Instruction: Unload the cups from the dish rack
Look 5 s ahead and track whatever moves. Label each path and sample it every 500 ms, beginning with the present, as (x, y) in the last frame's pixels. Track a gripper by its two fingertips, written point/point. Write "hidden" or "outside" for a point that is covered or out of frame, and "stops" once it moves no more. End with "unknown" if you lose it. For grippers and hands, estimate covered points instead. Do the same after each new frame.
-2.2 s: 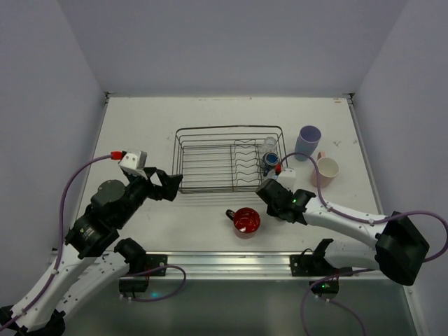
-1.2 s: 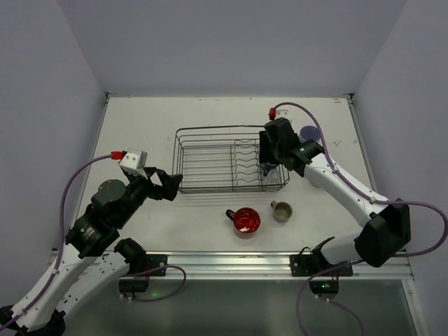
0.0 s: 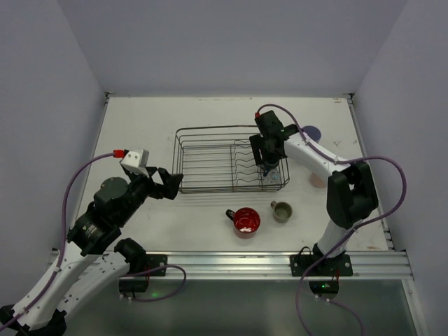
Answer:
dark blue mug: (270, 162) (269, 158) (267, 149) (243, 154) (227, 171) (220, 174) (208, 158) (185, 129) hidden (147, 156) (148, 158)
robot's left gripper: (158, 168)/(182, 174) (158, 168)/(182, 174) (160, 168)/(184, 175) (193, 169)/(207, 178) (216, 171)/(221, 177) (221, 174)/(221, 174) (211, 157)/(212, 157) (179, 121)/(181, 120) (151, 132)/(153, 132) (155, 154)/(156, 154) (151, 155)/(160, 153)
robot's right gripper: (261, 162)/(279, 157) (262, 160)/(278, 156) (264, 146)/(281, 143) (245, 156)/(256, 151) (231, 174)/(235, 168) (224, 182)/(226, 175) (224, 183)/(229, 173) (232, 189)/(241, 177) (237, 196)/(248, 184) stops

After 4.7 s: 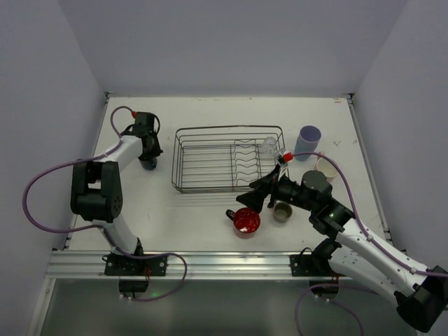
clear glass tumbler: (269, 146) (269, 146) hidden hidden (269, 146) (268, 143) (247, 158) (231, 168) (222, 155) (208, 140) hidden
robot's left gripper: (155, 156)/(156, 156) (146, 153)/(163, 148) (148, 130)/(167, 127) (173, 162)/(190, 169) (175, 162)/(191, 170) (181, 163)/(196, 171) (205, 160)/(212, 165) (225, 169)/(230, 171) (231, 169)/(231, 169) (203, 137)/(204, 137) (150, 157)/(151, 157)
robot's right gripper: (237, 198)/(249, 186) (238, 187)/(254, 179) (253, 150)/(267, 149) (261, 144)/(276, 146) (261, 142)/(277, 144) (266, 142)/(277, 143) (251, 150)/(258, 150) (236, 167)/(239, 167) (236, 166)/(237, 166) (237, 171)/(241, 170) (245, 175)/(256, 172)

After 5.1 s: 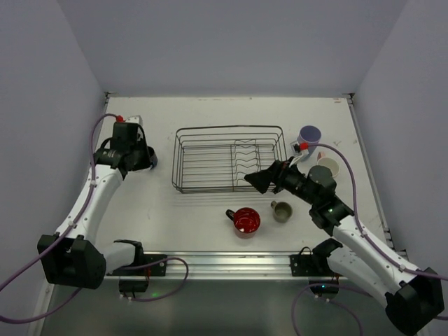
clear glass tumbler: hidden hidden hidden (272, 178) (272, 178) (272, 178) (271, 176) (259, 162) (234, 177) (221, 178) (189, 148)
robot's left gripper: (149, 163)/(149, 163) (149, 189)/(150, 188) (140, 187)/(157, 184) (142, 147)/(162, 144) (167, 166)/(182, 172) (170, 168)/(185, 177) (171, 168)/(186, 176) (192, 172)/(200, 179) (223, 188)/(226, 193) (229, 186)/(230, 187) (204, 152)/(205, 152)
robot's right gripper: (246, 176)/(258, 172) (250, 179)/(265, 175) (252, 177)/(269, 174) (267, 170)/(281, 171) (269, 170)/(284, 171) (265, 175)/(284, 175) (266, 174)/(279, 174) (257, 159)/(267, 159) (234, 177)/(237, 174) (231, 182)/(233, 180) (237, 186)/(242, 180)

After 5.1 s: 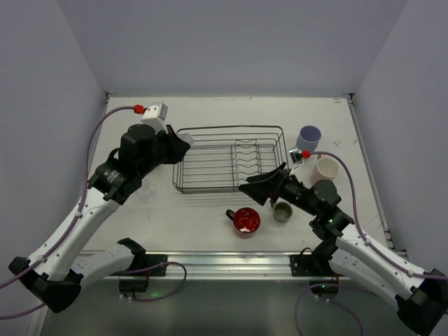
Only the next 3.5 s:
clear glass tumbler: (182, 142) hidden (129, 171) (134, 175) (137, 182) (138, 185) stops
robot's left gripper: (188, 146)/(188, 146) (148, 161)/(148, 160) (139, 175)/(140, 175) (144, 179)/(145, 179) (145, 186)/(146, 186) (145, 186)/(149, 185) (133, 148)/(156, 143) (116, 126)/(145, 131)
robot's right gripper: (240, 186)/(247, 179) (249, 193)/(264, 186) (252, 193)/(269, 186) (252, 194)/(268, 187) (251, 194)/(268, 187) (251, 193)/(269, 187) (258, 189)/(275, 182) (309, 162)/(325, 155)

